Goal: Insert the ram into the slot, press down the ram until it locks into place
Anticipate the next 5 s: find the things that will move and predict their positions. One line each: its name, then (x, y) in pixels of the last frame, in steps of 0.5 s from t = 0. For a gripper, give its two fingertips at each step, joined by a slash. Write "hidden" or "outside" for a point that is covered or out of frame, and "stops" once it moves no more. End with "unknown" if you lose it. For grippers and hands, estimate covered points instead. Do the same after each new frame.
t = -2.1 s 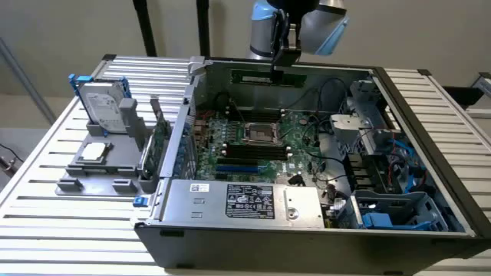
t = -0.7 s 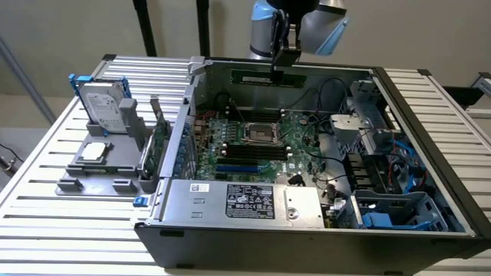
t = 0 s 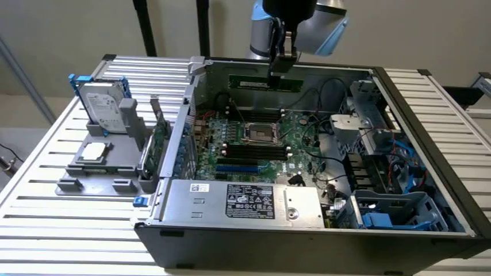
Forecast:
green RAM stick: (265, 84) (264, 88) (262, 92) (261, 96) (260, 100) (259, 104) (259, 107) (258, 111) (258, 114) (258, 118) (258, 122)
gripper: (275, 79)/(276, 80) (274, 82)/(274, 83) (272, 86)/(272, 87) (271, 90)/(271, 91) (270, 93)/(270, 94) (269, 97)/(269, 98) (268, 100)/(268, 101) (267, 104)/(267, 105) (266, 108)/(267, 109) (266, 111)/(266, 112) (265, 115)/(265, 116)

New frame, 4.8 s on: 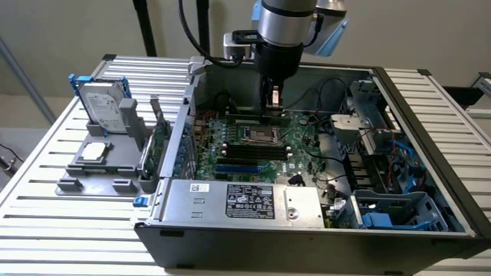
green RAM stick: (258, 120) (257, 125) (257, 129) (257, 133) (257, 136) (256, 139) (256, 141) (256, 144) stops
gripper: (265, 114)/(265, 115) (265, 117)/(265, 118) (264, 121)/(264, 122) (263, 125)/(263, 126) (263, 128)/(263, 129) (263, 130)/(263, 131) (262, 133)/(262, 134) (262, 135)/(262, 136) stops

